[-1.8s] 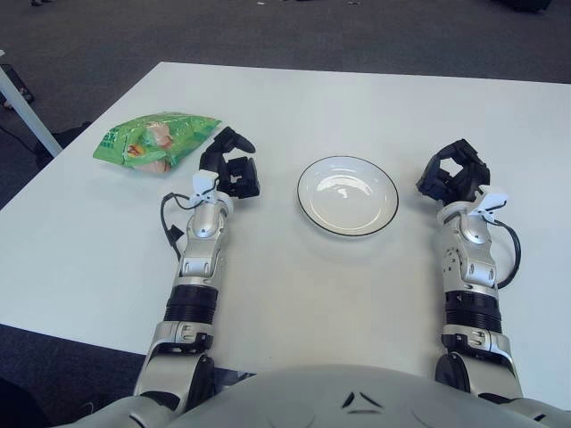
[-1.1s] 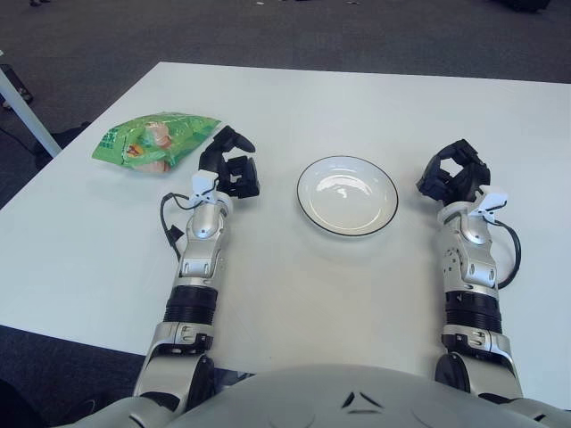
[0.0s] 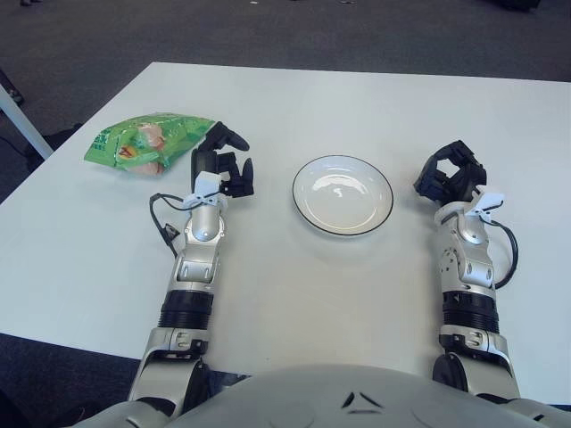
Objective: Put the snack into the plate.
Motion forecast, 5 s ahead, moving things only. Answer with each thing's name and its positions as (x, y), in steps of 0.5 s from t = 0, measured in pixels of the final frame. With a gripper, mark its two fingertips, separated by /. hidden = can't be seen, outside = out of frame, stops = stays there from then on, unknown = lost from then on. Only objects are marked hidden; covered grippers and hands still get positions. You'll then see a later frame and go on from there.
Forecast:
green snack bag: (146, 143) (137, 143) (128, 143) (127, 143) (129, 143) (129, 143) (132, 140) (137, 135) (142, 133) (145, 132) (151, 130)
left: (249, 158)/(249, 149) (233, 157)/(230, 146) (216, 156)/(212, 143) (204, 151)/(195, 133) (195, 145)/(180, 113) (182, 143)/(162, 93) (166, 144)/(143, 94) (160, 150)/(133, 106) (161, 154)/(129, 114) (168, 154)/(134, 114) (177, 154)/(143, 115)

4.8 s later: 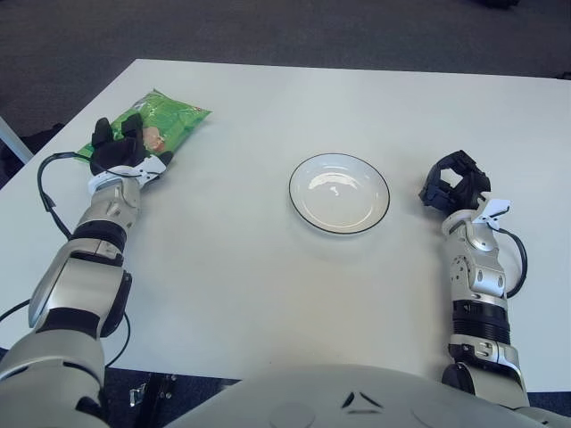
green snack bag: (147, 131) (157, 129) (161, 127) (170, 126) (182, 126) (193, 126) (204, 100) (229, 90) (263, 92) (294, 98) (325, 103)
left: (172, 153)/(137, 114) (182, 156)/(152, 116) (177, 151)/(159, 118) (179, 144)/(171, 115) (185, 137)/(184, 113) (191, 130)/(198, 110) (199, 103)/(210, 83) (221, 90)/(235, 70) (251, 86)/(268, 66) (274, 88)/(294, 70) (297, 91)/(319, 74)

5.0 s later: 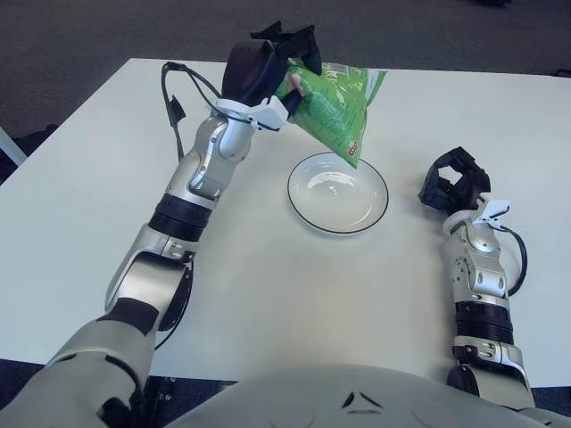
green snack bag: (325, 103) (353, 131) (359, 154) (356, 175) (352, 194) (352, 199) (346, 202) (339, 206) (334, 207) stops
white plate with dark rim: (338, 193) (338, 193) (338, 193) (338, 193) (338, 193) (338, 198) (336, 202) (333, 205) (331, 207) stops
left: (297, 91)/(319, 74) (325, 116)/(348, 101) (330, 136)/(353, 123) (329, 157)/(352, 145) (327, 176)/(348, 166) (326, 183)/(347, 172) (315, 205)/(347, 174) (302, 232)/(348, 175) (294, 248)/(347, 174) (302, 237)/(345, 156) (303, 229)/(339, 136)

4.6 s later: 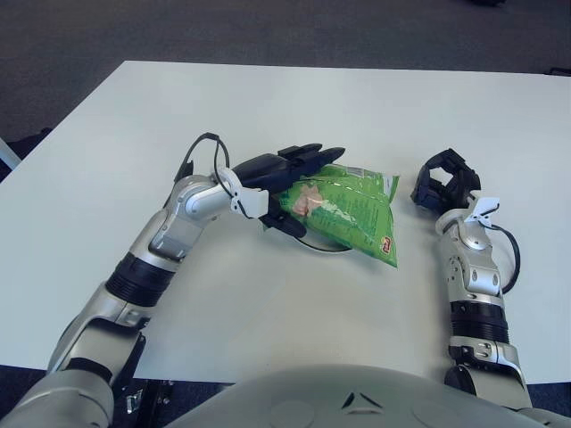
left: (305, 234)/(344, 150) (302, 227)/(337, 133) (294, 226)/(327, 121) (273, 213)/(299, 120) (252, 201)/(271, 119) (232, 188)/(243, 118) (221, 171)/(224, 107) (209, 155)/(213, 110) (205, 146)/(216, 126) (210, 143)/(222, 140) (222, 148)/(228, 145)

